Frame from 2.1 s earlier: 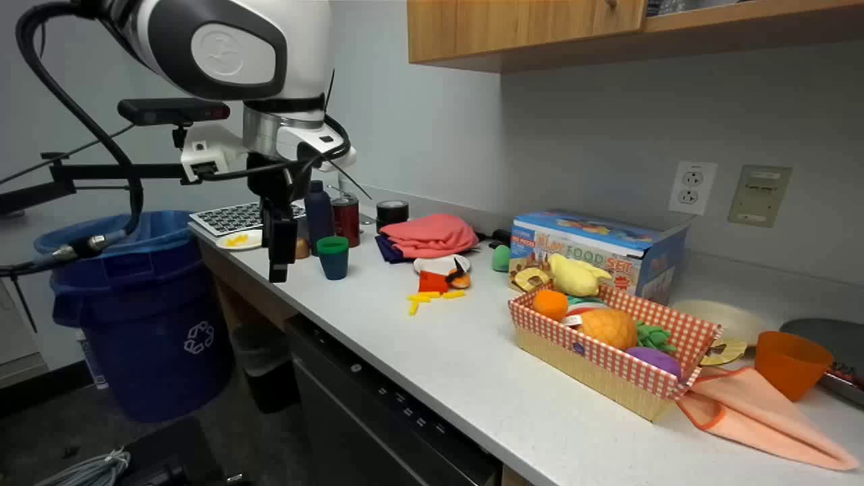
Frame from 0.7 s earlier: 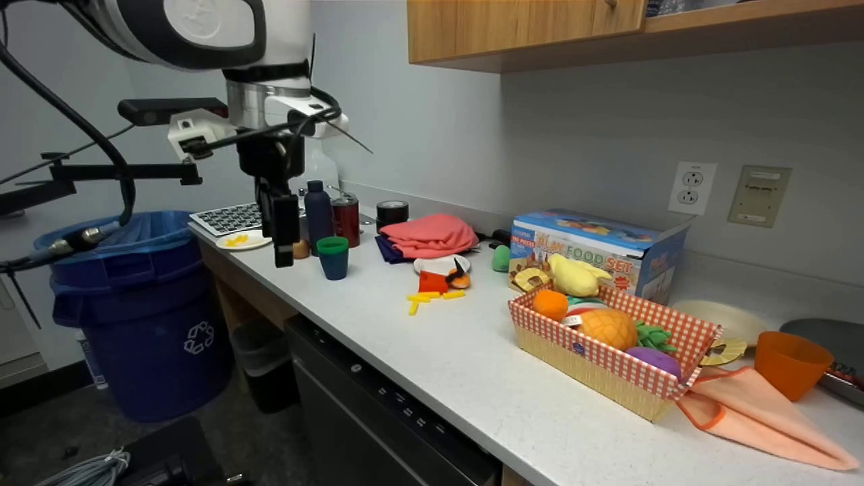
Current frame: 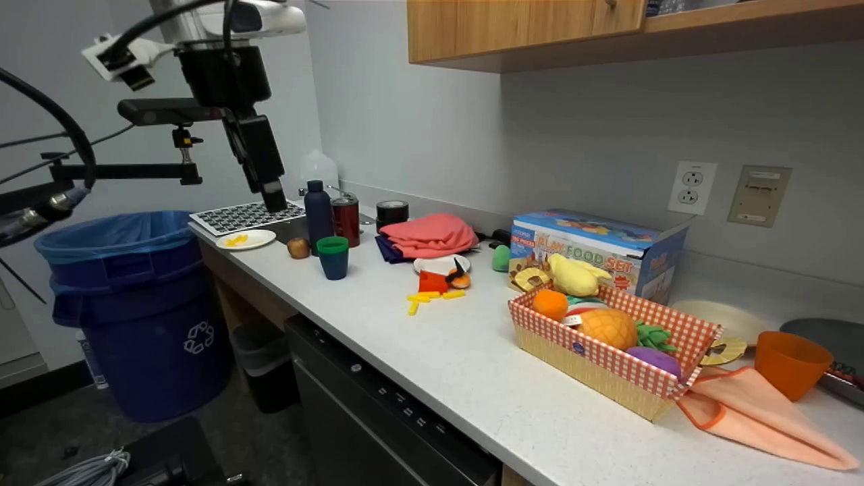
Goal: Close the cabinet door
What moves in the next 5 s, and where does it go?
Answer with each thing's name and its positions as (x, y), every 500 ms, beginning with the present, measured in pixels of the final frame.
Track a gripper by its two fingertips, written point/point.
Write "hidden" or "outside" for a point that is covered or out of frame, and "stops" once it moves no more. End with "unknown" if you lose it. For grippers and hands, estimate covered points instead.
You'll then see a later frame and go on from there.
black robot gripper: (277, 211)/(278, 205) (304, 161)/(301, 156) (340, 30)/(319, 28) outside outside outside outside outside outside outside outside

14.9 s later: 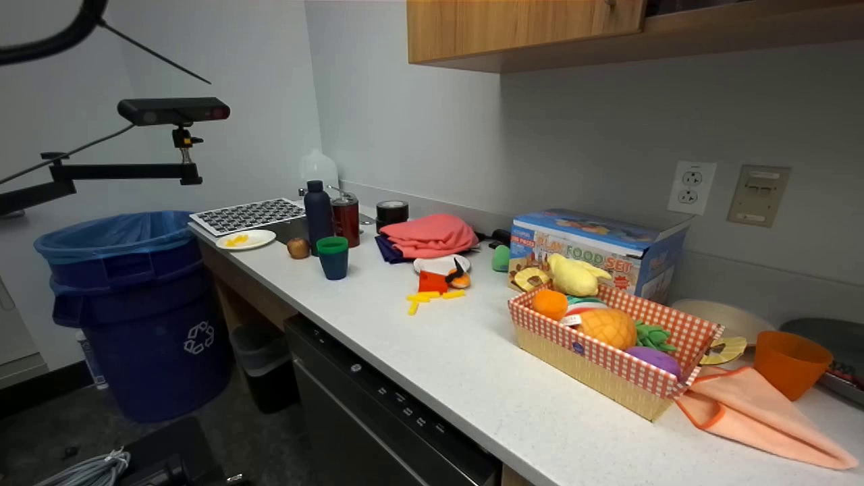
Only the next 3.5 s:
wooden cabinet door: hidden hidden (664, 3) (699, 8) (709, 9) stops

